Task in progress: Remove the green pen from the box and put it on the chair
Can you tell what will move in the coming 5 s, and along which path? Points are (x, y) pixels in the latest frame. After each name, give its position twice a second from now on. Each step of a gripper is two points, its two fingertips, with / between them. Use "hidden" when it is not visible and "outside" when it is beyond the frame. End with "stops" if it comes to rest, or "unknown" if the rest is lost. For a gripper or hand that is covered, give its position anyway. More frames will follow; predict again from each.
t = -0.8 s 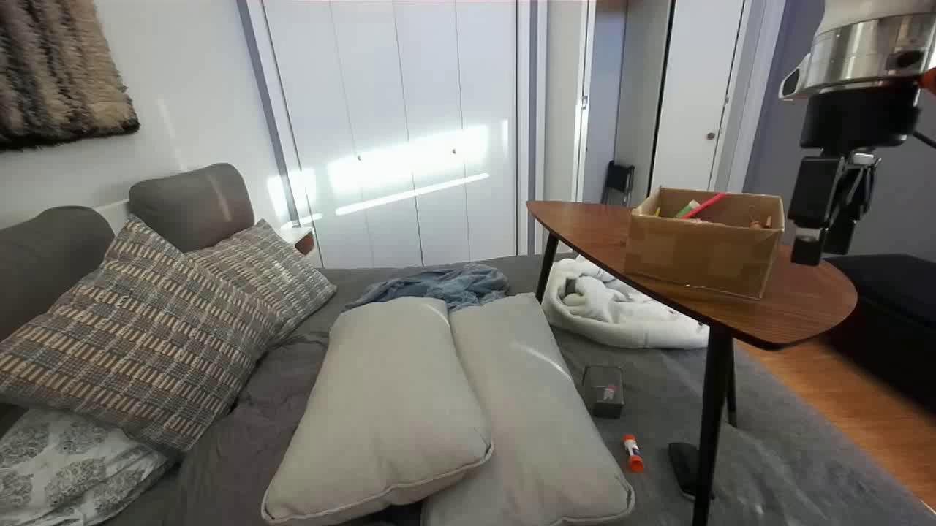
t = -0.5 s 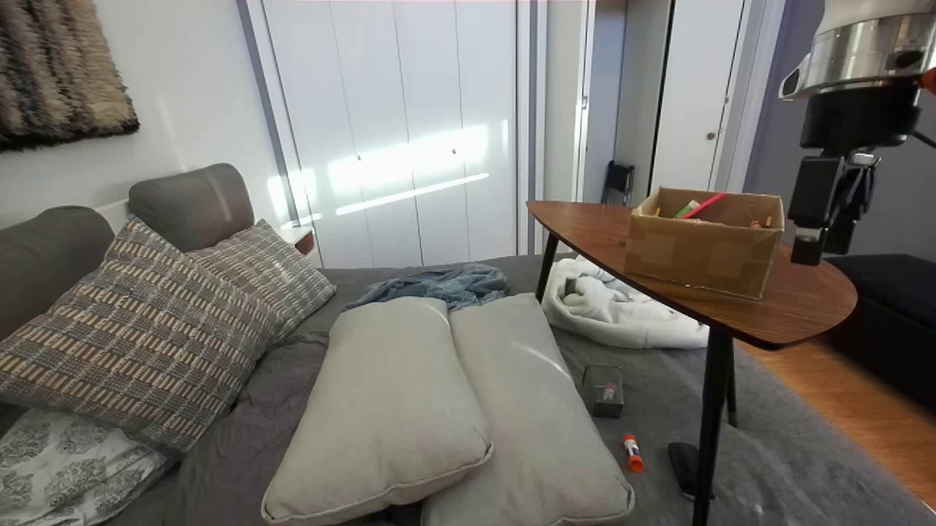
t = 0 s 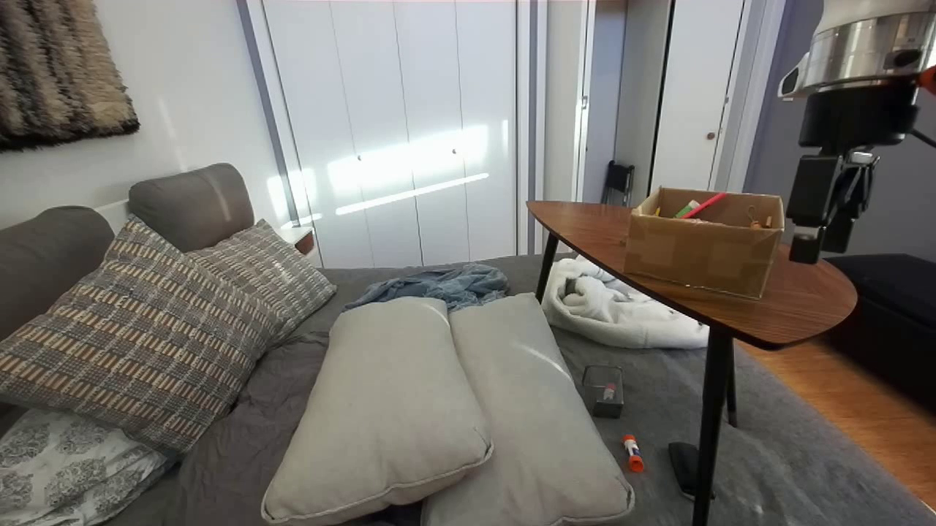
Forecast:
gripper: (831, 252)/(802, 262) (781, 204)/(747, 213) (751, 186)/(704, 194) (773, 194)/(717, 200) (768, 216)/(709, 218) (753, 228)/(702, 228) (734, 238)/(713, 237) (728, 231)/(716, 230) (735, 203)/(722, 203) (732, 216)/(726, 216) (748, 219)/(711, 221)

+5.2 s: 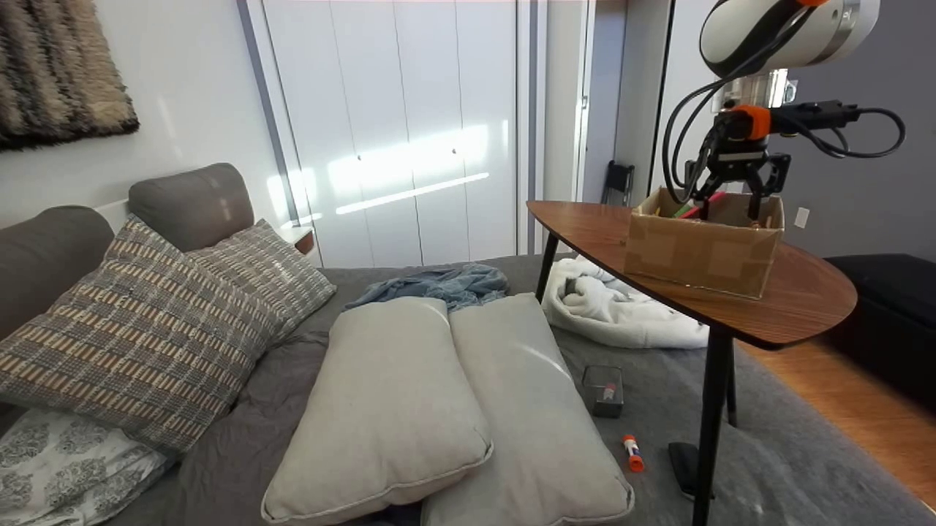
green pen: hidden hidden (728, 222) (761, 181) (798, 173) (814, 207) (810, 237) (797, 261) (790, 275) stops
gripper: (750, 219)/(704, 221) (735, 229)/(716, 230) (733, 225)/(727, 226) (762, 183)/(755, 183) (813, 179)/(807, 179) (836, 214)/(830, 213) (824, 244)/(817, 243) (819, 261)/(809, 259) (839, 262)/(796, 252) (872, 227)/(807, 216) (930, 155)/(854, 152)

